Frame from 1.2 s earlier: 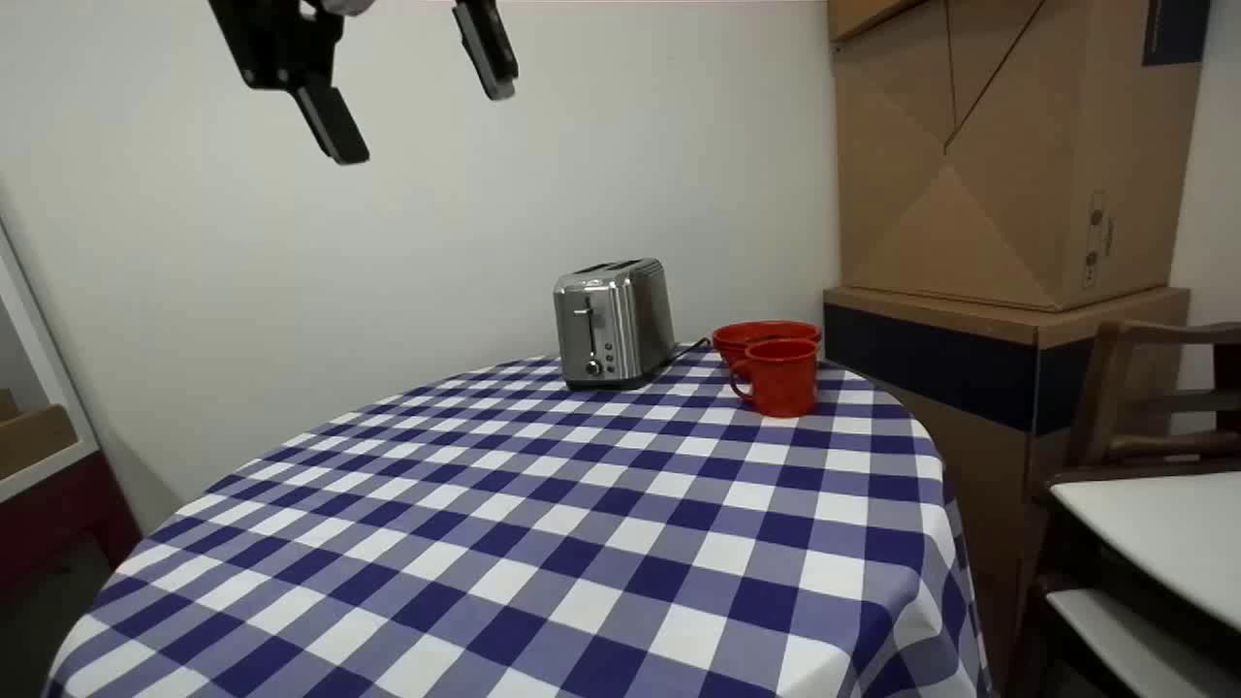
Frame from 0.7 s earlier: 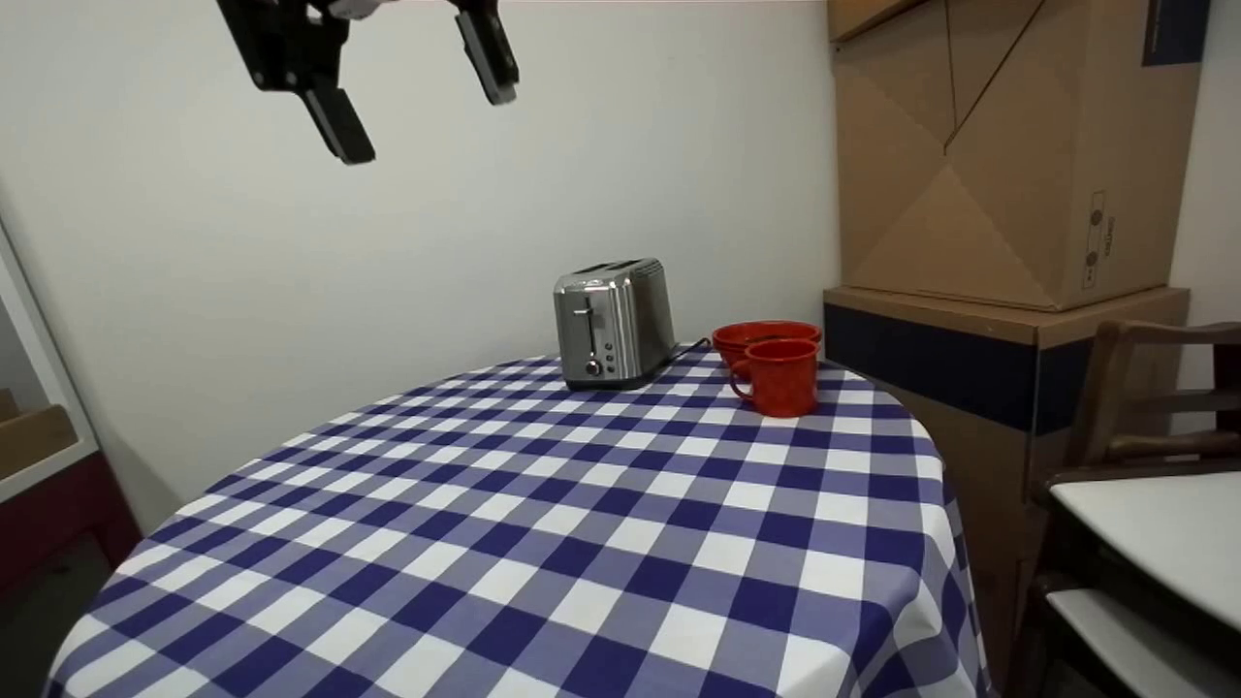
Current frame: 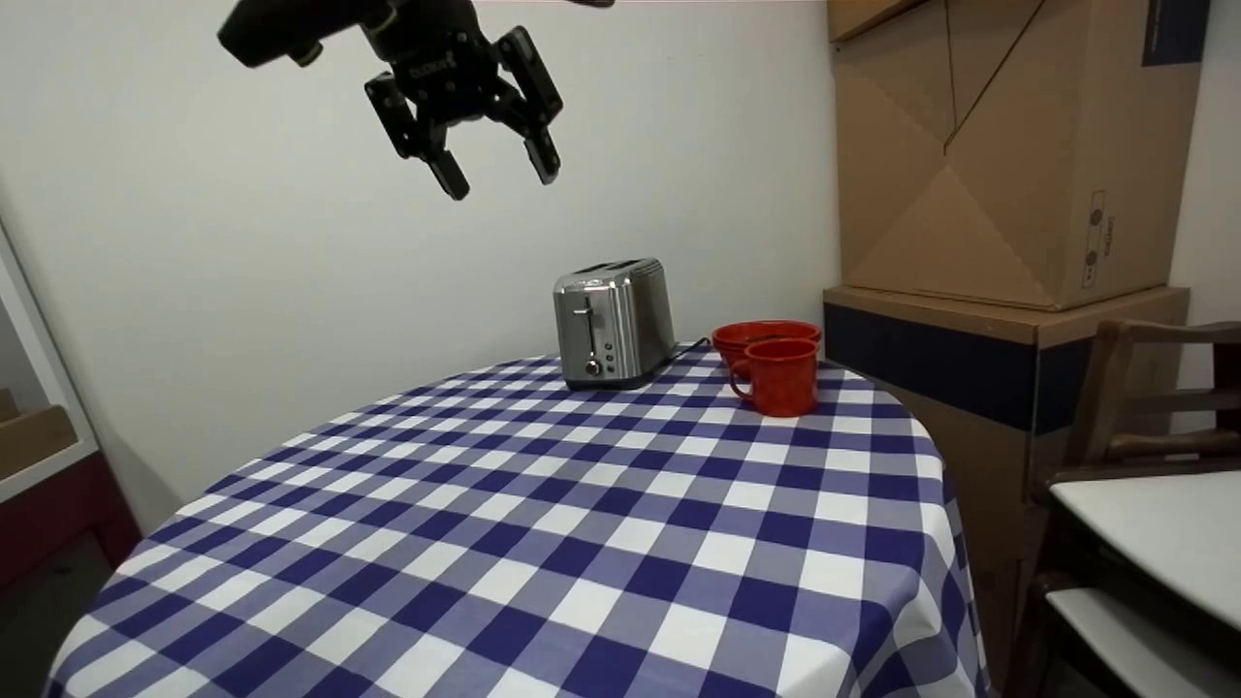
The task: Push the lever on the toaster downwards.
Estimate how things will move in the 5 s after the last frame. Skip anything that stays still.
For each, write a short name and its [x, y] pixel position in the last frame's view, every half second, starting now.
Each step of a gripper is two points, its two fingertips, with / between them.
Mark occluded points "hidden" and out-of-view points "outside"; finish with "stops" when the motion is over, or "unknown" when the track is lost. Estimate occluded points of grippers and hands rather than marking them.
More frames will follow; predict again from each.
toaster lever: [582, 312] [582, 312] [582, 312] [582, 312] [582, 312] [582, 312] [583, 313] [585, 324] [590, 344] stops
gripper: [549, 181]/[468, 197] [578, 192]/[516, 193] [627, 234]/[574, 235] [618, 256]/[596, 255] [577, 253]/[576, 253] [574, 276]/[573, 275] [581, 301]/[580, 300] [589, 317]/[588, 316] [592, 345]/[591, 345] [595, 345]/[590, 344] [608, 332]/[579, 325]

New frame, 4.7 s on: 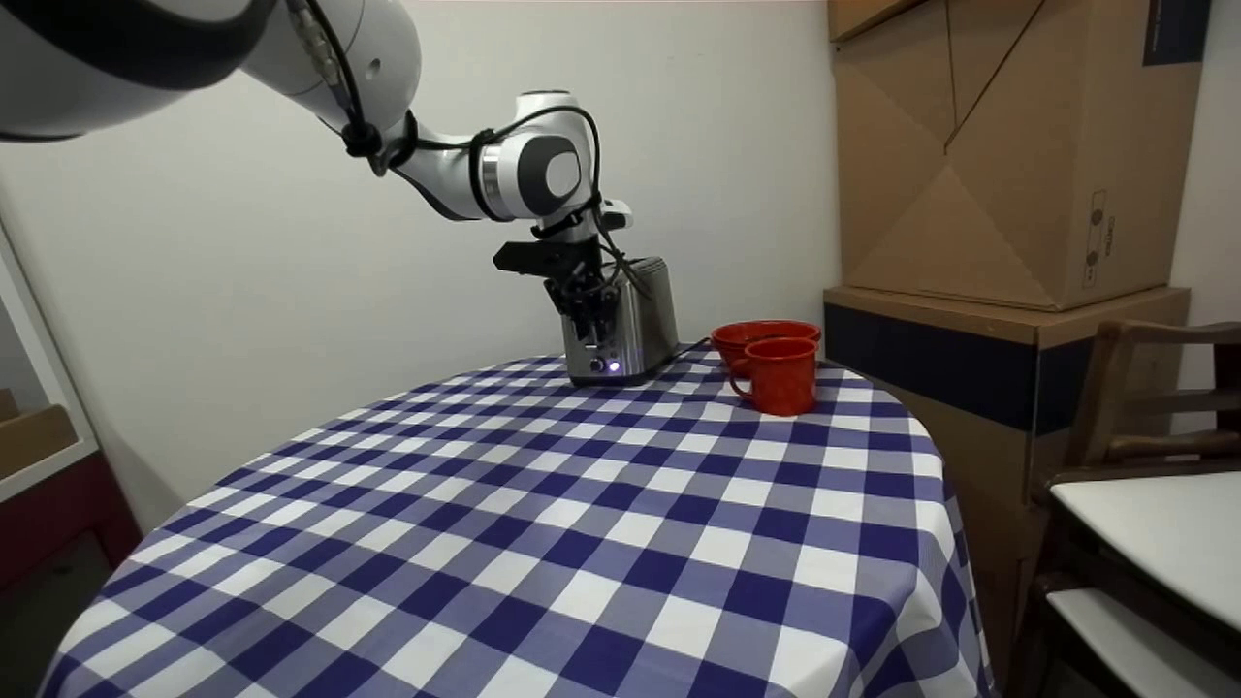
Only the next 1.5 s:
gripper: [599, 345]/[583, 341] [616, 312]/[575, 304] [607, 317]/[556, 309] [560, 324]/[504, 315]

